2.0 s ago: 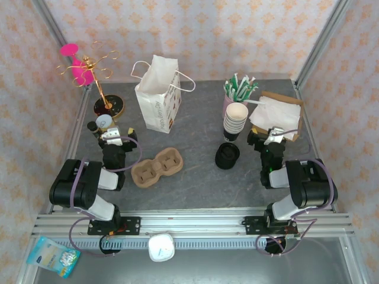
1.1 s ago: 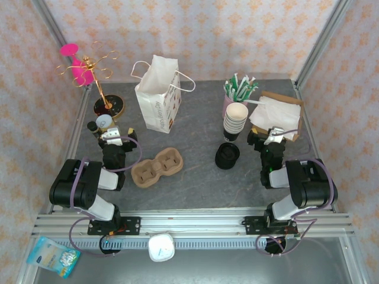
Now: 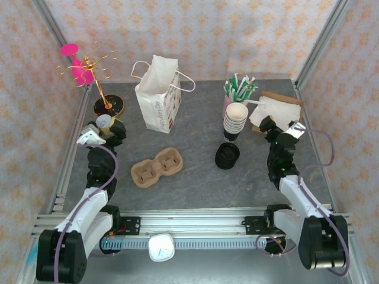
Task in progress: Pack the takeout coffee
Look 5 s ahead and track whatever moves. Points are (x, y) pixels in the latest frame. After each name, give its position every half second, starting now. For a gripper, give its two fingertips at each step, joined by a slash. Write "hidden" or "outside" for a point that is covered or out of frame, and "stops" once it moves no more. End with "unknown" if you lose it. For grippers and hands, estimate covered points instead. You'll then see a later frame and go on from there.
black paper cup: (235, 117) (235, 117) (235, 117) (235, 117) (235, 117) (236, 113) (236, 106) (231, 99) (220, 111) (208, 128) (207, 133)
robot's left gripper: (95, 128)/(113, 118) (125, 136)/(138, 127) (179, 135)/(192, 131) (195, 128)/(209, 123) (195, 128)/(209, 123) (196, 127)/(209, 123) (195, 128)/(208, 123) (185, 124)/(199, 120) (165, 136)/(181, 131) (165, 139)/(181, 134) (165, 139)/(181, 135)
robot's right gripper: (271, 118)/(288, 130) (268, 120)/(284, 133) (250, 112)/(264, 121) (245, 114)/(254, 118) (246, 113)/(249, 115) (248, 112)/(248, 112) (254, 100)/(254, 100) (253, 91)/(253, 91) (221, 122)/(221, 122) (218, 125)/(218, 125) (218, 129)/(219, 129)

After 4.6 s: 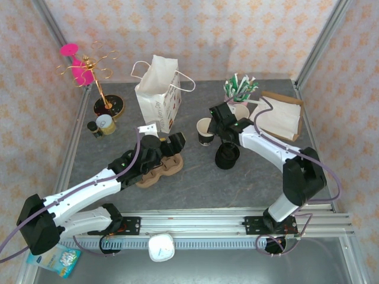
black plastic lid: (228, 153) (228, 153) (228, 153) (228, 153) (228, 153) (228, 153) (228, 153) (229, 154) (229, 154) (229, 152) (221, 143)
robot's left gripper: (165, 139)/(181, 135) (165, 139)/(181, 135) (166, 139)/(182, 135) (166, 145)/(182, 141) stops
robot's right gripper: (217, 126)/(217, 126) (217, 129)/(220, 129) (219, 124)/(229, 127) (219, 146)/(228, 147) (218, 150)/(225, 150) (217, 150)/(225, 151) (218, 152)/(224, 152) (219, 152)/(223, 152) (220, 152)/(224, 152) (221, 150)/(224, 150) (221, 141)/(224, 142)

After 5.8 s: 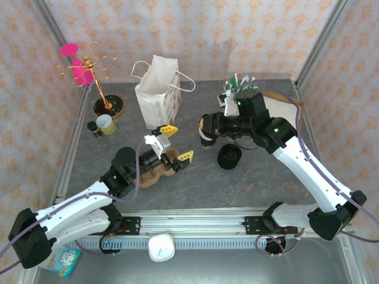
black plastic lid: (205, 126) (203, 124) (201, 121) (200, 121) (200, 122) (200, 123) (200, 123) (198, 122) (204, 114) (207, 119) (209, 125)
robot's left gripper: (177, 129)/(192, 150) (187, 122)/(199, 146) (187, 117)/(199, 140) (191, 114)/(202, 136) (194, 116)/(202, 136) (195, 114)/(202, 134) (197, 116)/(203, 132) (194, 116)/(201, 130) (197, 113)/(209, 118) (204, 120)/(216, 123) (204, 125)/(218, 129)
robot's right gripper: (201, 124)/(203, 125) (197, 122)/(199, 123) (197, 116)/(198, 117) (197, 116)/(198, 117) (198, 119)/(198, 119) (197, 120)/(198, 120) (197, 120)/(198, 121) (201, 113)/(205, 117) (221, 103)/(235, 110) (240, 108)/(254, 118) (242, 112)/(256, 122)

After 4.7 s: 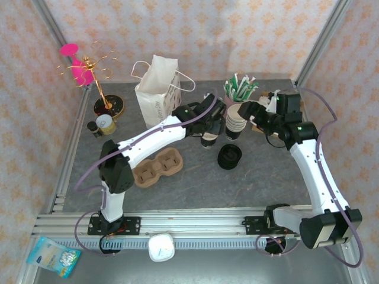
black plastic lid: (208, 121) (209, 127) stops
robot's left gripper: (206, 121)/(219, 124) (202, 124)/(215, 129) (202, 126)/(216, 131) (201, 125)/(215, 131) (202, 127)/(216, 133) (199, 126)/(216, 132) (199, 126)/(216, 133) (187, 124)/(207, 130) (161, 138)/(181, 142) (158, 141)/(177, 142) (157, 140)/(175, 142)
robot's right gripper: (241, 110)/(255, 120) (241, 113)/(255, 123) (240, 114)/(254, 125) (240, 114)/(254, 124) (240, 114)/(254, 124) (240, 114)/(254, 124) (240, 114)/(254, 124) (237, 112)/(255, 120) (204, 127)/(226, 129) (200, 128)/(219, 129) (202, 127)/(218, 129)

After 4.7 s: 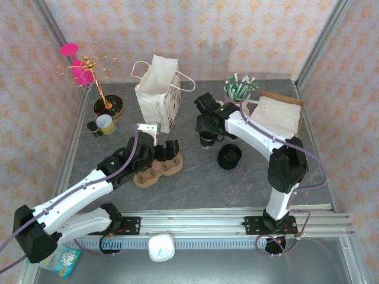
robot's left gripper: (157, 140)/(176, 141) (156, 140)/(175, 141) (156, 140)/(175, 142) (156, 140)/(175, 141) (155, 140)/(174, 141) (154, 140)/(173, 140) (153, 139)/(172, 140) (153, 139)/(172, 140) (137, 147)/(156, 144) (117, 160)/(134, 152) (109, 164)/(126, 154)
robot's right gripper: (203, 127)/(220, 129) (202, 127)/(218, 128) (202, 126)/(218, 128) (203, 127)/(219, 129) (201, 129)/(218, 130) (200, 129)/(218, 130) (200, 129)/(219, 130) (202, 129)/(222, 129) (184, 137)/(203, 134) (156, 166)/(170, 159) (150, 168)/(163, 161)

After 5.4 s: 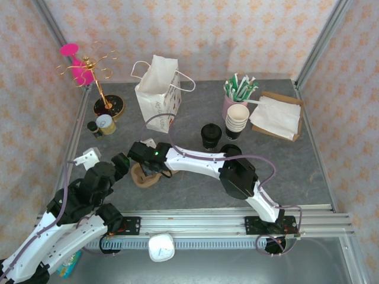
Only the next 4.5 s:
brown cardboard cup carrier: (157, 167) (157, 167) (157, 167) (157, 168) (159, 169) (161, 169) (162, 169) (163, 169) stops
robot's left gripper: (105, 166)/(123, 156) (105, 167)/(122, 156) (105, 167)/(123, 156) (105, 166)/(123, 156) (107, 165)/(123, 155) (124, 172)/(136, 163) (134, 176)/(142, 170) (137, 174)/(142, 171) (138, 174)/(141, 172) (140, 170)/(144, 168)
robot's right gripper: (149, 167)/(161, 162) (151, 167)/(161, 162) (153, 167)/(161, 163) (154, 167)/(161, 163) (154, 168)/(161, 165) (157, 168)/(165, 165) (156, 169)/(164, 167) (155, 168)/(167, 165) (155, 165)/(171, 161) (182, 159)/(197, 159)

